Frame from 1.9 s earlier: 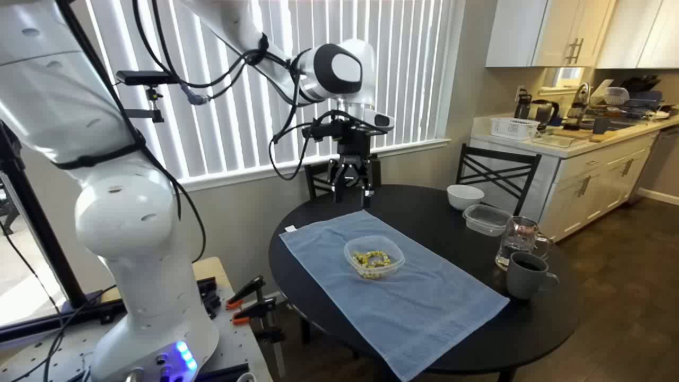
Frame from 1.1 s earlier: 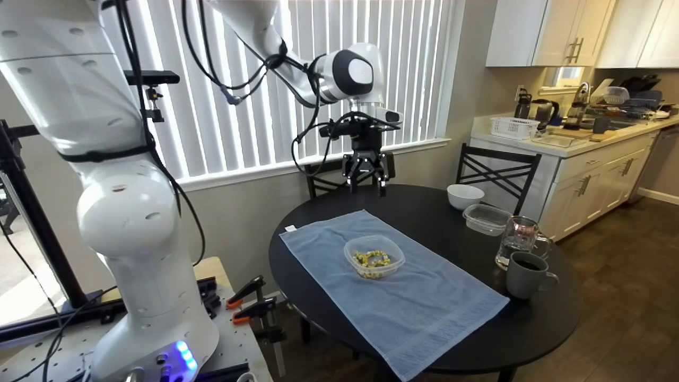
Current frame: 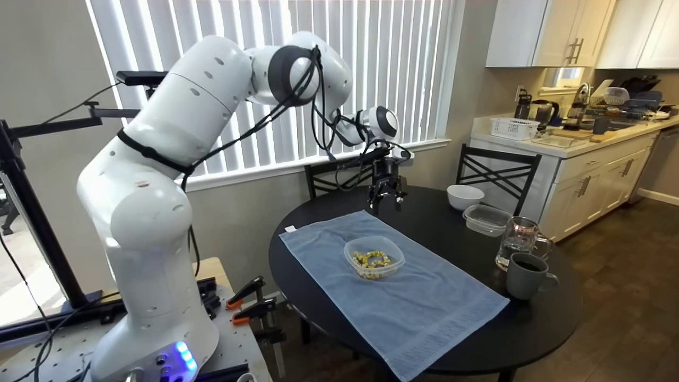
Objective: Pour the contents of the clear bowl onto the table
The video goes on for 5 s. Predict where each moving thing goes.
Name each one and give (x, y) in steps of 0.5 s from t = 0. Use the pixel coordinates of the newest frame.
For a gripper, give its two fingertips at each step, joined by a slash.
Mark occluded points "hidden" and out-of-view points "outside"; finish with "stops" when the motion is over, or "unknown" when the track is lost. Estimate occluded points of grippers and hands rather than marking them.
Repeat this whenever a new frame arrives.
clear plastic bowl: (373, 258) (373, 258) (373, 258) (373, 258) (373, 258) (373, 258) (373, 258) (373, 257) (373, 254) (378, 247) (389, 235)
small yellow pieces: (372, 261) (372, 261) (372, 261) (372, 261) (372, 261) (372, 261) (372, 261) (372, 260) (371, 258) (377, 250) (387, 237)
gripper: (398, 210)/(377, 215) (385, 216)/(370, 219) (393, 207)/(377, 212) (394, 206)/(377, 215) (389, 219)/(374, 229) (378, 223)/(364, 233) (373, 232)/(361, 240) (368, 239)/(361, 243) (361, 243)/(359, 244) (367, 239)/(366, 239) (379, 224)/(378, 224)

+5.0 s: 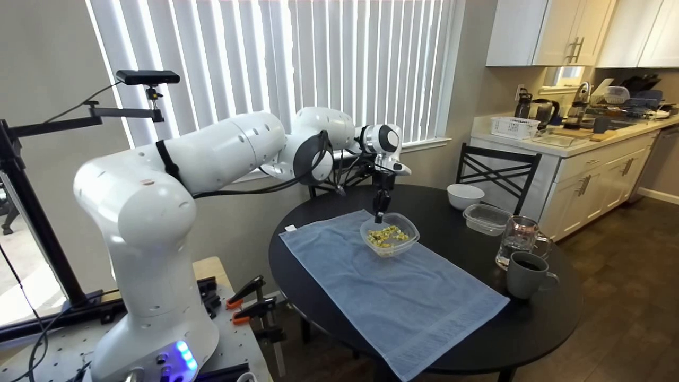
clear plastic bowl: (389, 235) (386, 221) (386, 209) (386, 204) (386, 199) (387, 194) (396, 196) (401, 183) (404, 177) (405, 188) (405, 198)
small yellow pieces: (387, 237) (384, 226) (384, 215) (384, 211) (385, 207) (386, 204) (395, 208) (396, 207) (395, 213) (397, 215) (398, 218)
gripper: (379, 224)/(378, 224) (379, 208)/(379, 207) (383, 194)/(382, 194) (383, 174)/(382, 173) (380, 169)/(380, 167) (384, 179)/(383, 178) (391, 182)/(390, 180) (395, 169)/(394, 167) (395, 166)/(395, 165) (392, 173)/(391, 172) (396, 184)/(395, 183)

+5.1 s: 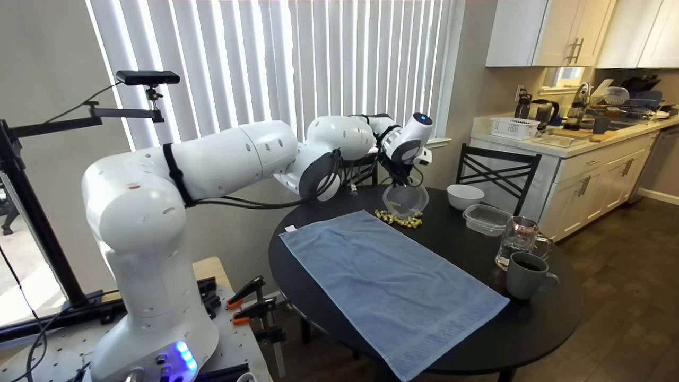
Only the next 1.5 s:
clear plastic bowl: (405, 201) (397, 206) stops
gripper: (395, 187)/(394, 186) (385, 193)/(384, 192) stops

